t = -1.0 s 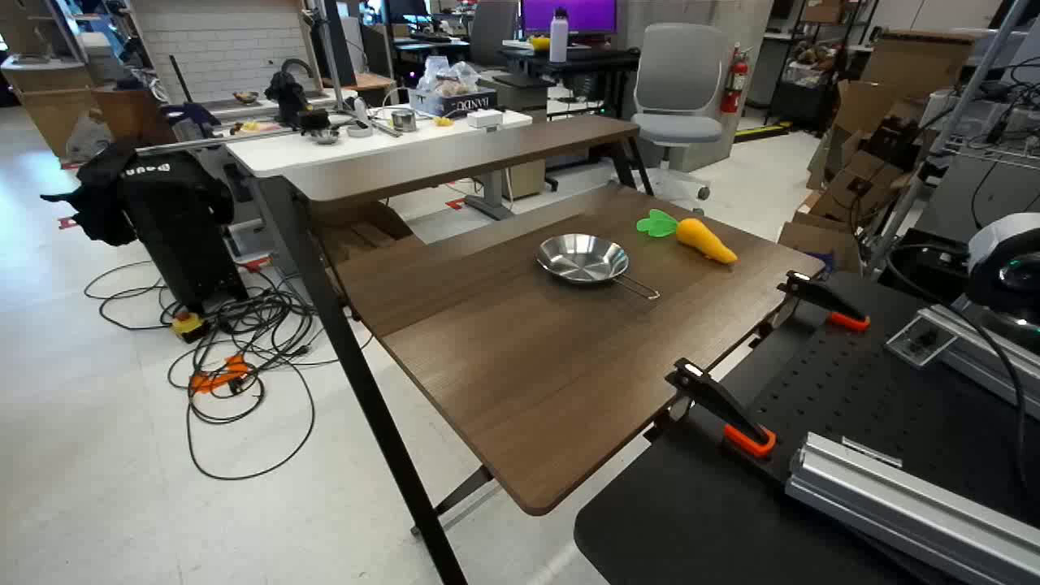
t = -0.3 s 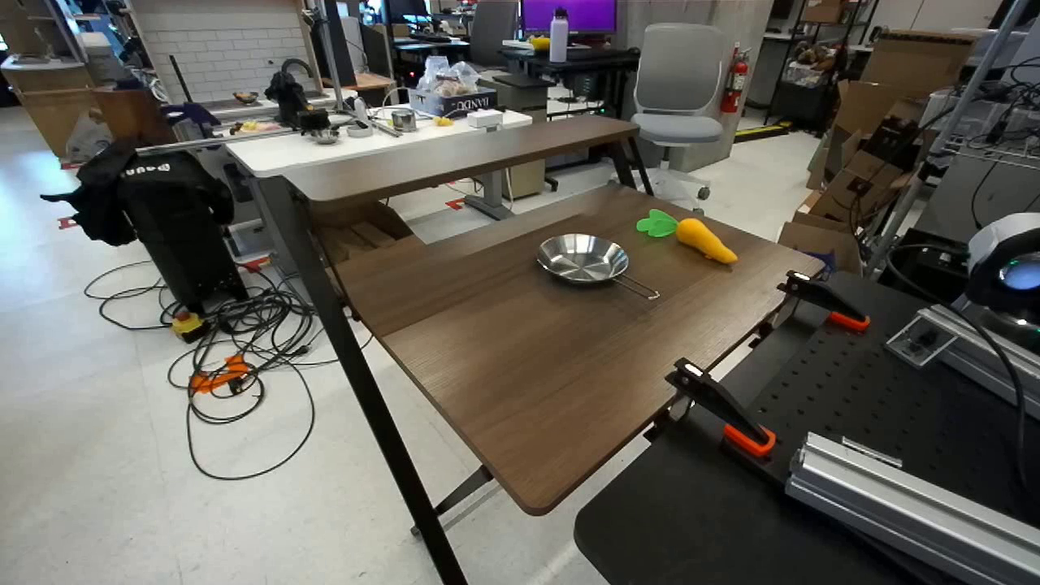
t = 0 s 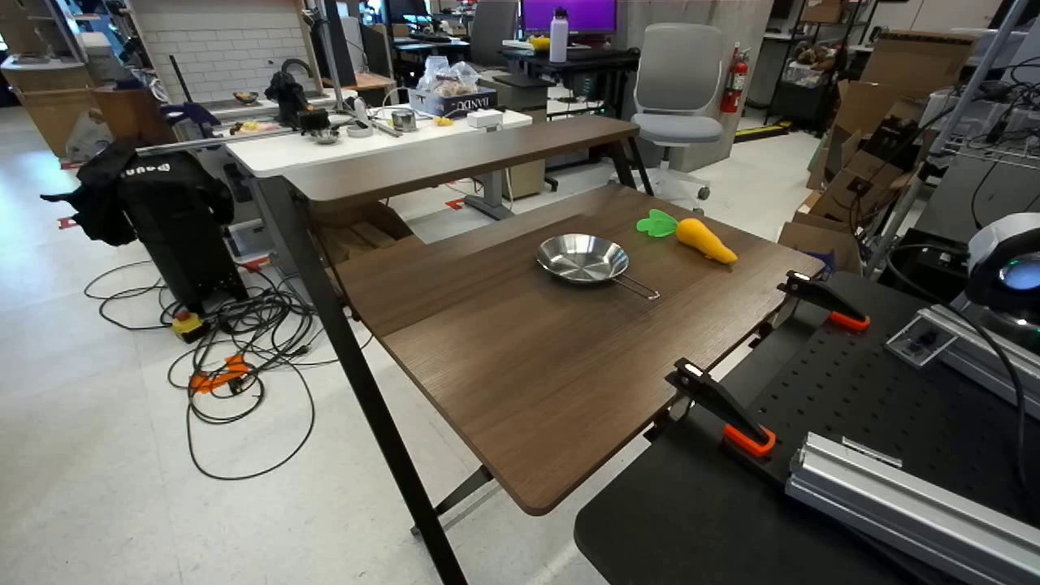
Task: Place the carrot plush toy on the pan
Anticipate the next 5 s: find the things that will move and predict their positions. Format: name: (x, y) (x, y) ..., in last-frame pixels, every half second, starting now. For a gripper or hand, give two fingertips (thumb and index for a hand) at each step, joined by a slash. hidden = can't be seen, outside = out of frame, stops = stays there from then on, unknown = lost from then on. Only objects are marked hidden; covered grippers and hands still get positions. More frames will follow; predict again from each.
orange carrot plush toy: (691, 236) (691, 236) (691, 236) (691, 236) (691, 236) (691, 236) (674, 228) (653, 218) (633, 211) (612, 223) (591, 236)
human hand: outside outside outside (1017, 101)/(991, 122) (1006, 109)/(972, 137) (1011, 122)/(974, 154) (1017, 108)/(984, 137) (1022, 87)/(996, 110) (1026, 69)/(1004, 89) (1018, 79)/(990, 101) (1011, 88)/(977, 112)
gripper: (891, 1)/outside (850, 81)/(806, 89) (805, 133)/(759, 143) (768, 171)/(725, 183) (749, 196)/(708, 208) (725, 217)/(686, 230) (700, 236)/(677, 245) (678, 234)/(671, 237) (632, 212)/(627, 213) (598, 222)/(593, 224) (600, 234)/(583, 241)

